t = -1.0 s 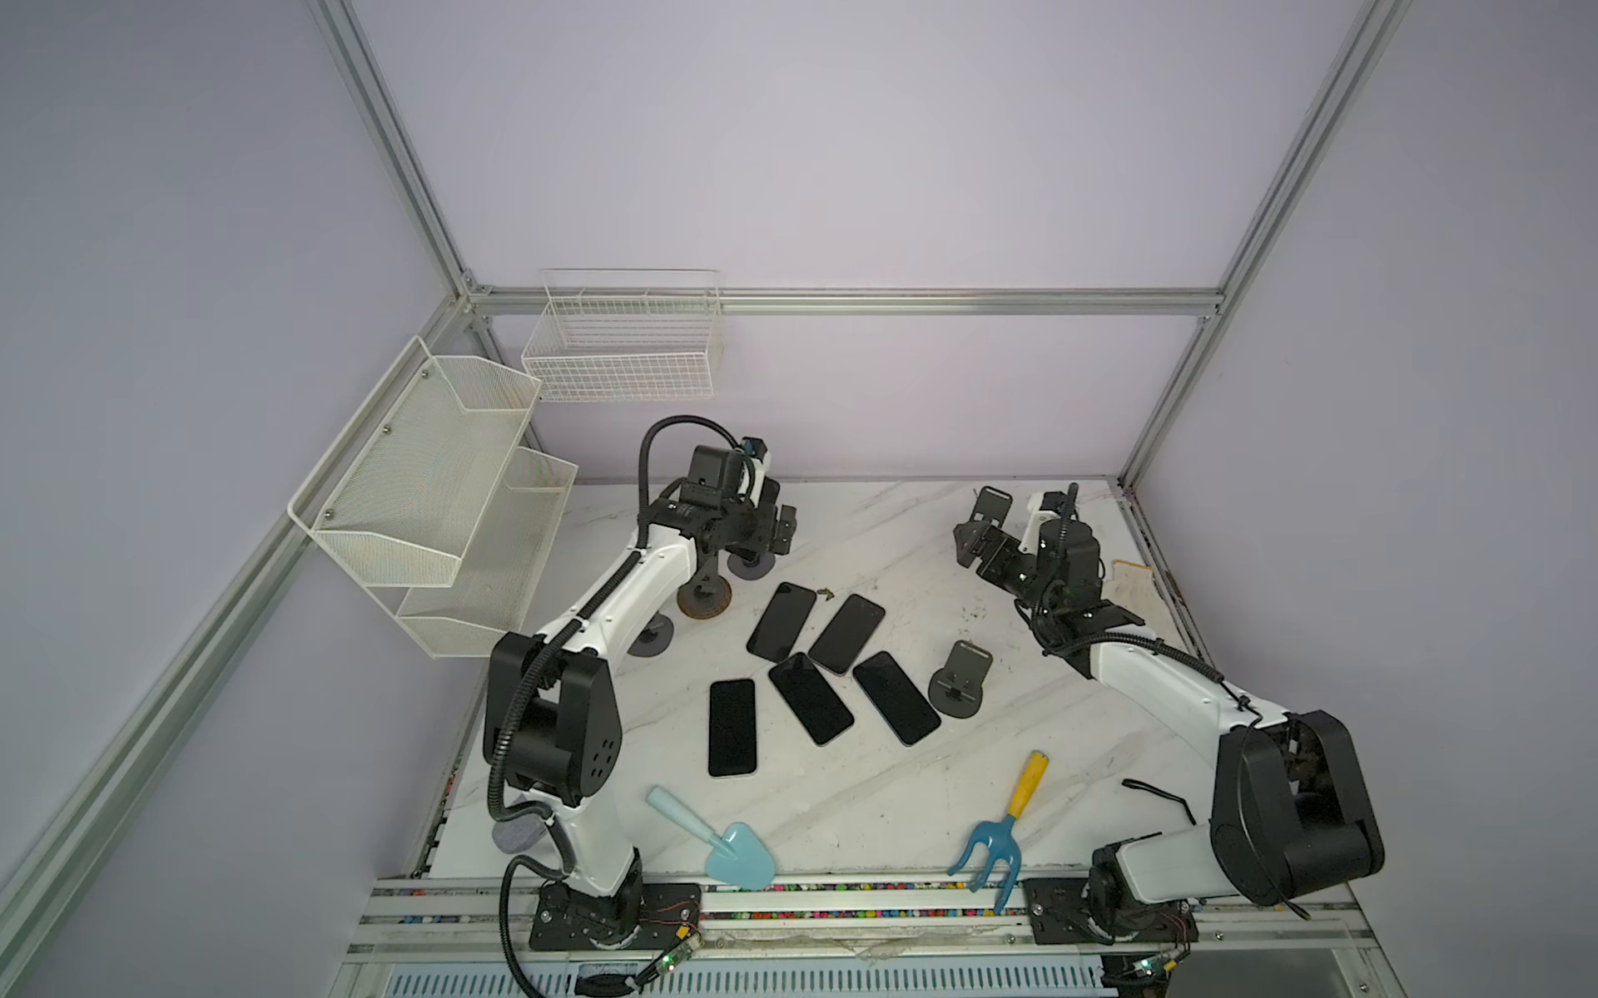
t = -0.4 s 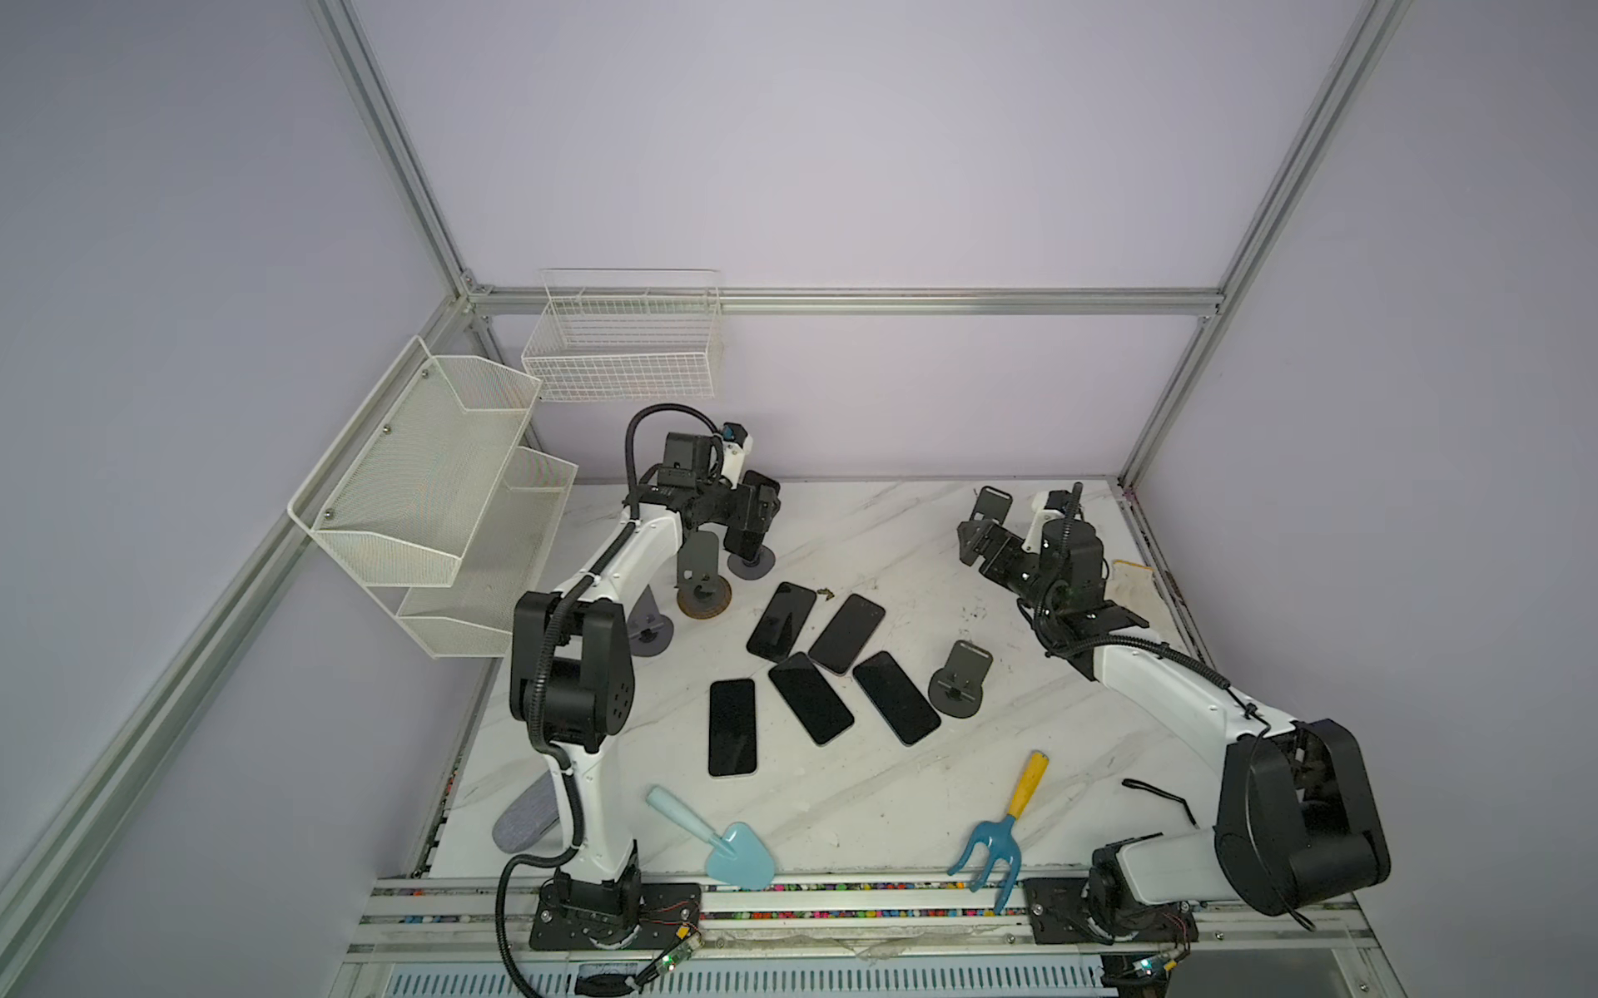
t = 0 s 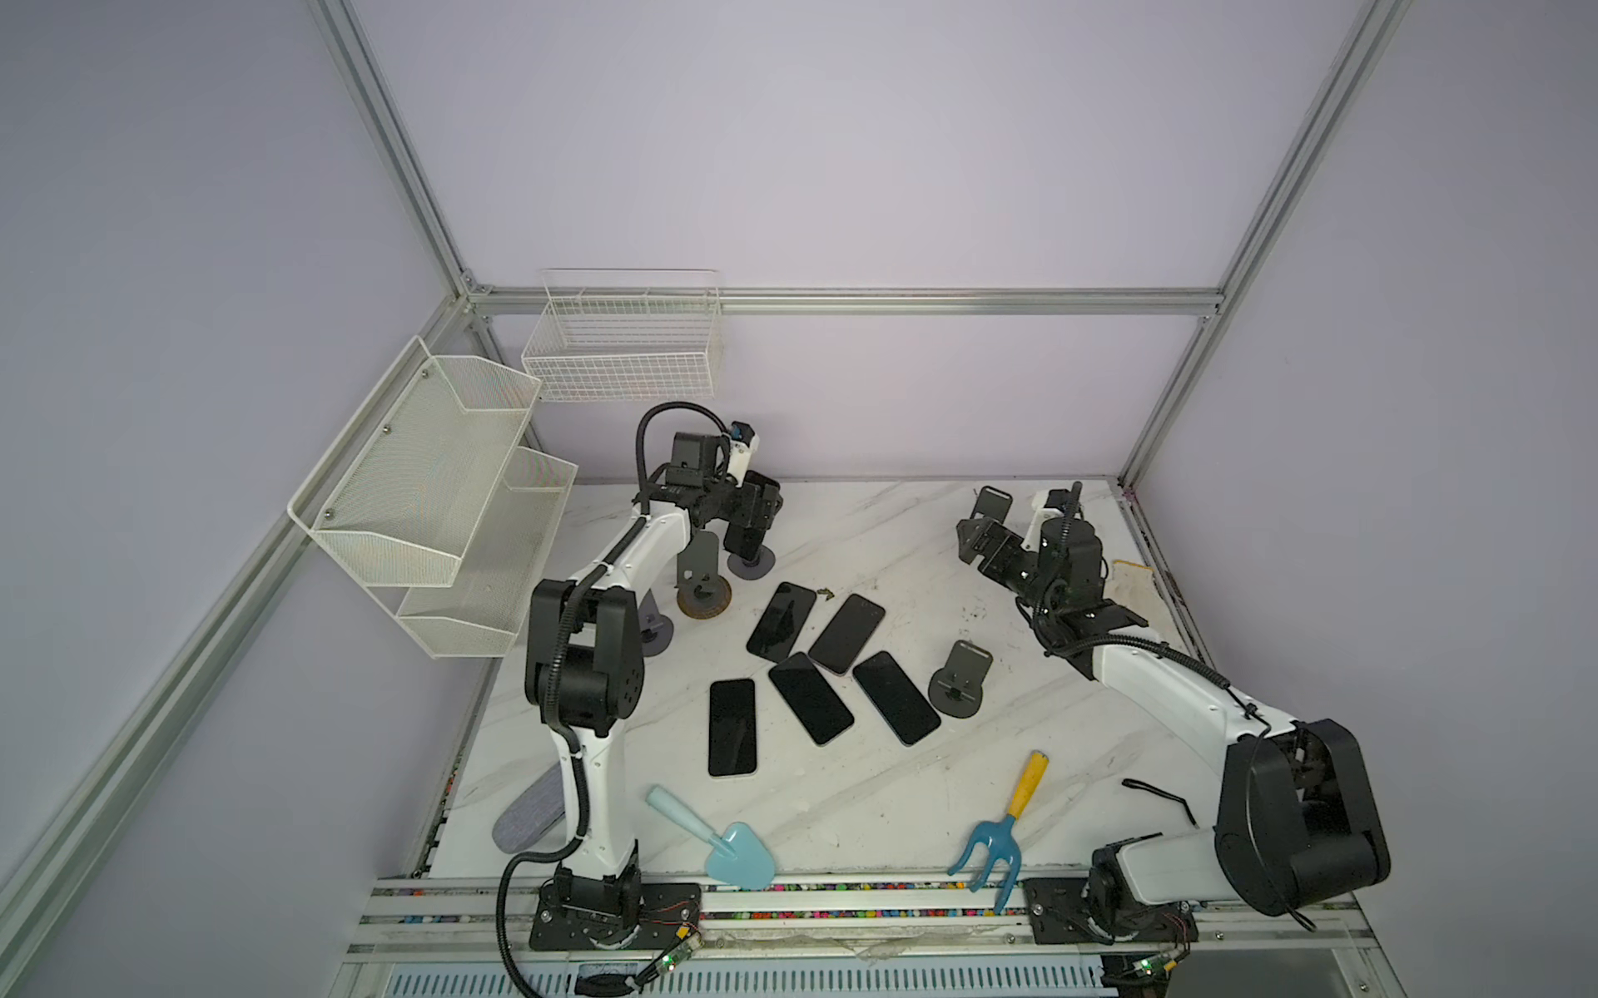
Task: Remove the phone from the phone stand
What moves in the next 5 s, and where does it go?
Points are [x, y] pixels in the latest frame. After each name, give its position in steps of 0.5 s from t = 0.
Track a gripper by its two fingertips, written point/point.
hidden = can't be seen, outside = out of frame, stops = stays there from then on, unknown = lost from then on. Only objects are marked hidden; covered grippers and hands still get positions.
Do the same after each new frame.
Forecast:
black smartphone: [754, 514] [754, 514] [752, 512] [747, 493] [767, 490] [819, 507] [870, 558] [886, 640] [890, 733] [878, 787] [876, 791]
robot's left gripper: [733, 487]/[781, 501] [743, 493]/[785, 505] [745, 500]/[777, 508] [738, 473]/[773, 483] [755, 461]/[791, 473] [818, 482]/[853, 501] [873, 530]/[906, 554] [888, 603]/[917, 636] [906, 719]/[927, 764] [885, 763]/[902, 809] [886, 765]/[903, 814]
robot's right gripper: [960, 524]/[1002, 549] [962, 524]/[1005, 549] [962, 523]/[1005, 549] [963, 522]/[1005, 550] [964, 522]/[1006, 549] [973, 513]/[1016, 541] [976, 520]/[1022, 546] [980, 529]/[1026, 554] [987, 545]/[1034, 571] [996, 554]/[1043, 579] [1000, 568]/[1048, 593]

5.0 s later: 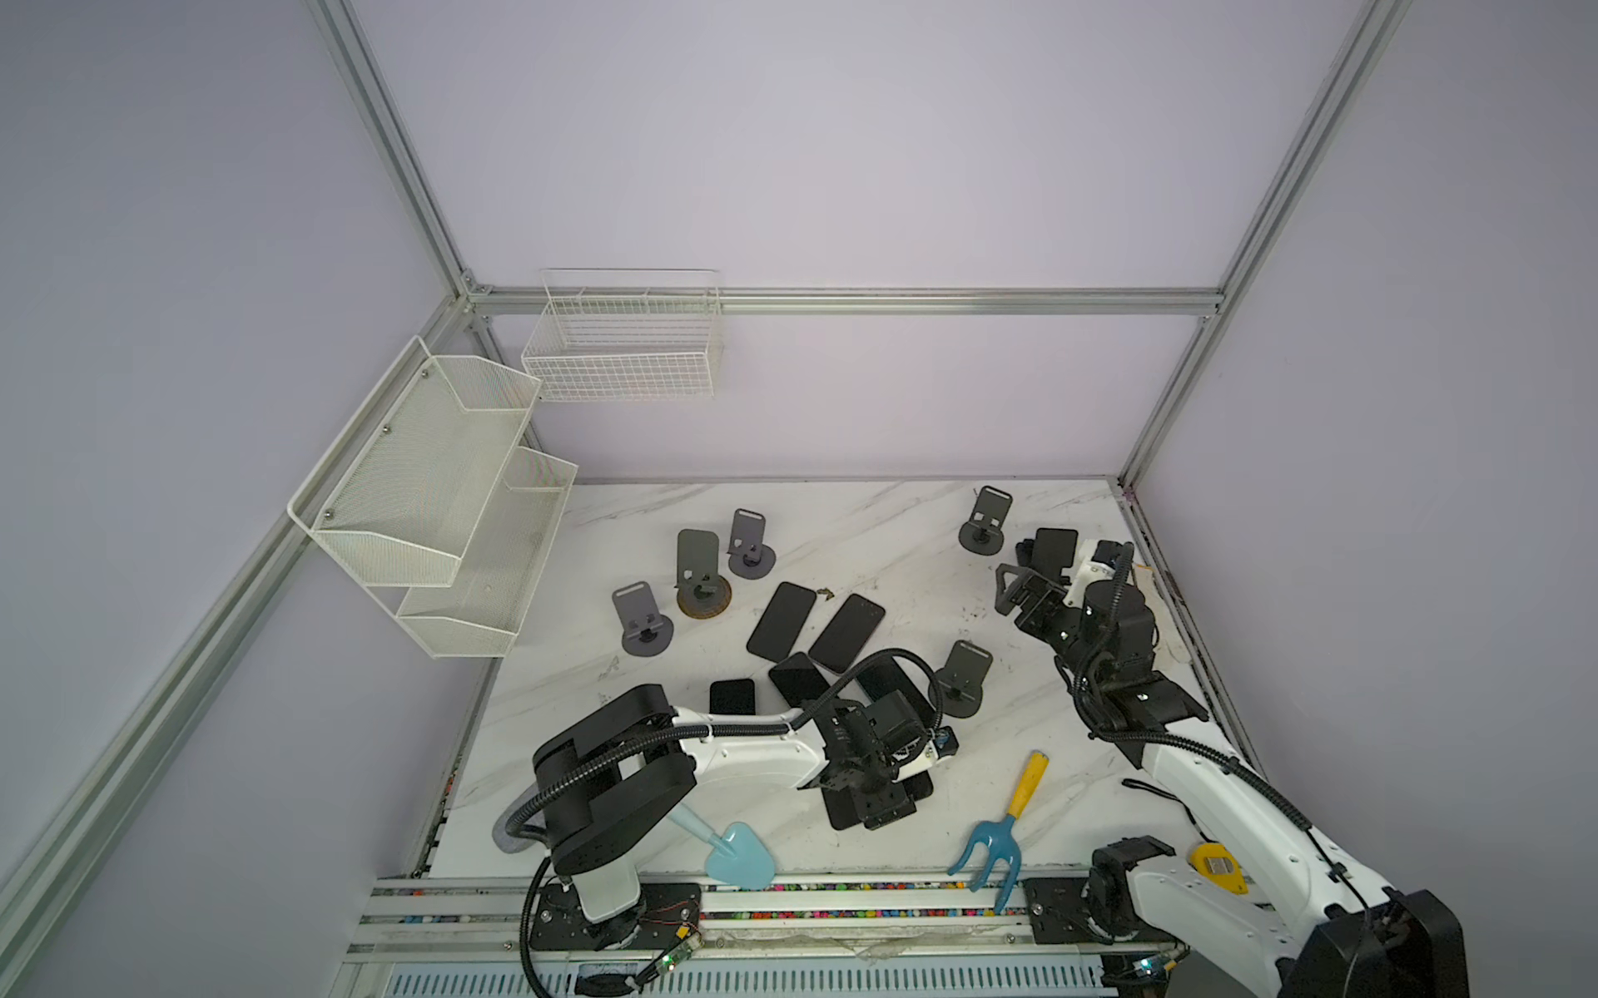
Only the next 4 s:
robot's left gripper: [886, 764]/[903, 814] [888, 762]/[904, 813] [886, 751]/[904, 810] [821, 605]/[871, 656] [645, 592]/[713, 597] [618, 616]/[683, 618] stops
robot's right gripper: [1000, 568]/[1048, 593] [1004, 570]/[1051, 595] [1005, 571]/[1053, 596] [1072, 536]/[1135, 565] [1054, 593]/[1118, 612] [1029, 591]/[1096, 598] [1019, 579]/[1081, 583] [1018, 565]/[1077, 572] [1019, 565]/[1079, 573]

